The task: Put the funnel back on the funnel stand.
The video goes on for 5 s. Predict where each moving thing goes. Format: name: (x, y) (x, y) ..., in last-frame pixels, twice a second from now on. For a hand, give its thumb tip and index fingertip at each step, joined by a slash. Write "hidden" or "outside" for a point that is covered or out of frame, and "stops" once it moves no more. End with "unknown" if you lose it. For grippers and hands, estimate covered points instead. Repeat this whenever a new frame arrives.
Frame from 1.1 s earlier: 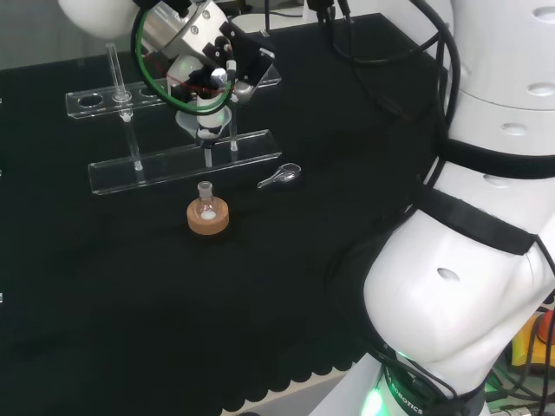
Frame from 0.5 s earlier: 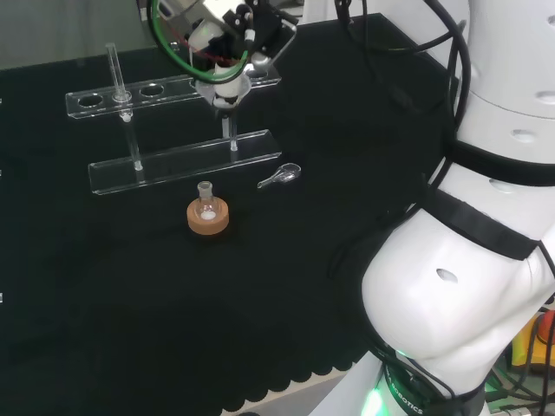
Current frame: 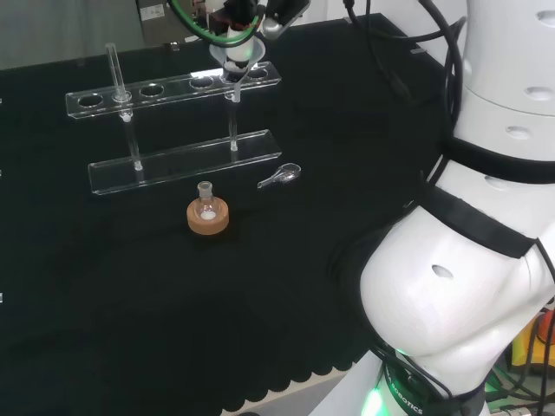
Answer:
translucent plastic funnel: (237, 62) (253, 42) (266, 27) (267, 26) (265, 27) (260, 42) (260, 47) (261, 51) (260, 57) (256, 67) (256, 67)
robot hand: (232, 76)/(234, 62) (248, 56)/(251, 41) (260, 39)/(265, 25) (260, 37)/(265, 24) (259, 39)/(264, 25) (253, 50)/(258, 38) (253, 54)/(258, 42) (254, 59)/(258, 45) (254, 63)/(257, 49) (248, 61)/(254, 47) (252, 44)/(258, 30)

